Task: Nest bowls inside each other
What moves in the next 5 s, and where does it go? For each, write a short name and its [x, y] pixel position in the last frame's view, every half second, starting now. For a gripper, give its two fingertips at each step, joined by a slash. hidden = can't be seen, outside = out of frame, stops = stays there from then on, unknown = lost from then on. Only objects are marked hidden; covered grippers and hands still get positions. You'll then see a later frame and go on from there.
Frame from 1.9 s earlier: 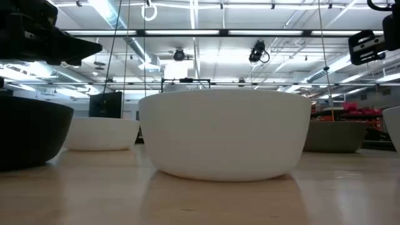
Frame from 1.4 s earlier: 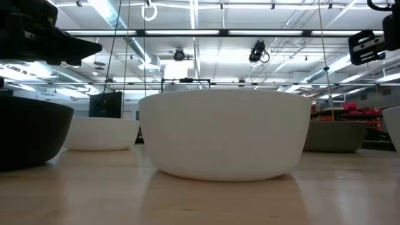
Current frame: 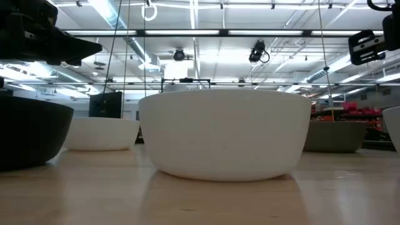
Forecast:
robot's left gripper: [101, 48]/[100, 48] [101, 48]/[100, 48] [101, 47]/[100, 46] [101, 39]/[100, 39] [101, 38]/[100, 38] [101, 43]/[100, 43] [105, 44]/[104, 42] [96, 36]/[96, 33] [102, 44]/[102, 42] [107, 62]/[107, 60] [108, 80]/[109, 77]
robot's right gripper: [396, 10]/[394, 11] [395, 10]/[394, 11] [395, 10]/[394, 11] outside [328, 14]/[328, 15] [338, 31]/[338, 34] [350, 64]/[350, 65] [358, 53]/[359, 54] [359, 60]/[360, 60] [325, 74]/[326, 75] [324, 105]/[325, 105]

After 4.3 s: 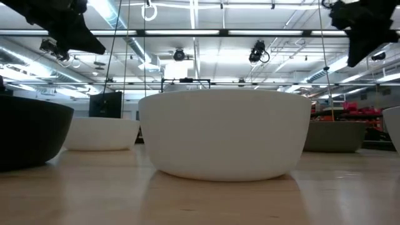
olive gray bowl: [331, 136] [331, 136] [331, 136] [331, 136] [331, 136] [331, 136] [331, 136] [331, 136] [331, 136] [324, 136] [302, 129]
robot's left gripper: [105, 54]/[105, 52] [107, 74]/[108, 72] [108, 84]/[109, 82] stops
robot's right gripper: [348, 68]/[349, 68] [324, 96]/[325, 96] [320, 109]/[321, 109] [323, 116]/[324, 117] [318, 115]/[319, 115] [316, 115]/[319, 115] [315, 115]/[321, 116] [316, 126]/[324, 127] [324, 137]/[329, 137] [326, 140]/[326, 140] [310, 131]/[310, 131]

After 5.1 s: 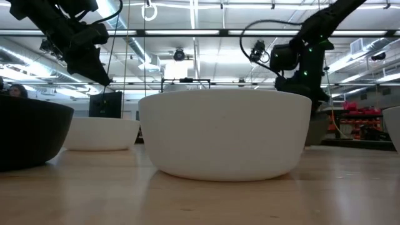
olive gray bowl: [298, 128] [263, 84] [234, 84] hidden hidden hidden hidden hidden hidden hidden hidden
robot's left gripper: [108, 85]/[109, 83] [108, 85]/[109, 83] [108, 85]/[109, 83] [108, 85]/[109, 83] [108, 85]/[109, 83] [108, 85]/[109, 83] [108, 86]/[109, 84] [102, 110]/[105, 108] [92, 127]/[97, 126] [103, 117]/[109, 114] [97, 121]/[103, 118]
robot's right gripper: [302, 126]/[302, 126] [269, 88]/[269, 88] [245, 93]/[245, 93] [228, 113]/[228, 113] [230, 123]/[230, 123] [229, 120]/[231, 121] [226, 97]/[228, 99] [238, 96]/[240, 98] [241, 76]/[243, 77] [242, 68]/[244, 70] [247, 75]/[249, 76]

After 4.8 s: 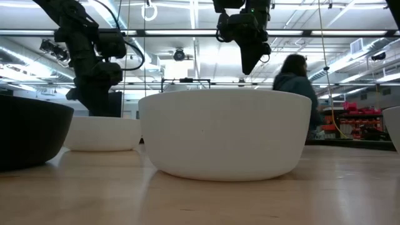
white bowl: [102, 134] [102, 134] [101, 134] [106, 134] [114, 117] [145, 99] [176, 81] [202, 69] [210, 81] [217, 91] hidden
robot's left gripper: [100, 118]/[105, 114] [90, 134]/[96, 132] [89, 145]/[93, 144] [92, 144]/[93, 144] [102, 124]/[103, 124] [141, 88]/[141, 88] [171, 72]/[171, 72] [191, 89]/[191, 89] [204, 107]/[204, 107] [201, 112]/[202, 112] [199, 128]/[200, 128]
robot's right gripper: [246, 73]/[248, 74] [249, 78]/[251, 79] [250, 77]/[251, 78] [250, 77]/[251, 78] [251, 69]/[252, 71] [258, 28]/[259, 30] [295, 33]/[296, 36] [320, 62]/[320, 65] [324, 74]/[324, 77] [321, 73]/[321, 75] [318, 72]/[318, 75]

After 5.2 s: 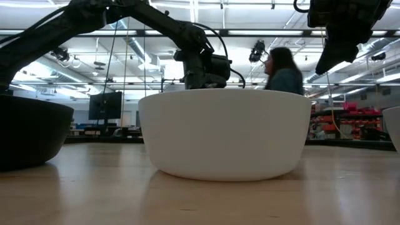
robot's left gripper: [199, 128]/[199, 128] [199, 127]/[202, 124] [198, 121]/[204, 116] [200, 99]/[206, 92] [201, 91]/[206, 85] [203, 92]/[204, 91] [197, 104]/[198, 104] [200, 95]/[201, 94] [204, 91]/[205, 90] [200, 110]/[201, 109] [192, 108]/[193, 107]
robot's right gripper: [318, 72]/[318, 74] [318, 72]/[318, 74] [318, 72]/[318, 74] [318, 72]/[318, 74] [318, 72]/[318, 74] [317, 72]/[317, 74] [316, 72]/[316, 74] [316, 72]/[316, 74] [316, 72]/[316, 74] [321, 85]/[321, 87] [322, 88]/[322, 90]

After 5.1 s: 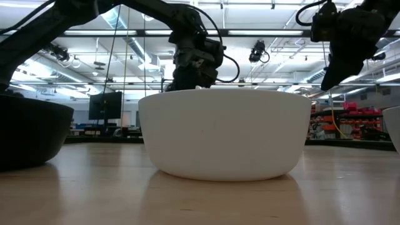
black bowl: [9, 133] [9, 133] [9, 133] [9, 133] [9, 133] [9, 133] [9, 133] [9, 133] [10, 133] [17, 133] [40, 133]
robot's left gripper: [185, 108]/[186, 106] [172, 87]/[172, 85] [156, 37]/[156, 35] [136, 9]/[136, 6] [87, 60]/[87, 60] [60, 92]/[60, 92] [48, 96]/[48, 95] [36, 104]/[34, 101] [25, 118]/[22, 115] [22, 128]/[19, 125] [42, 126]/[42, 126]
robot's right gripper: [323, 89]/[323, 91] [325, 88]/[326, 91] [333, 86]/[333, 88] stops

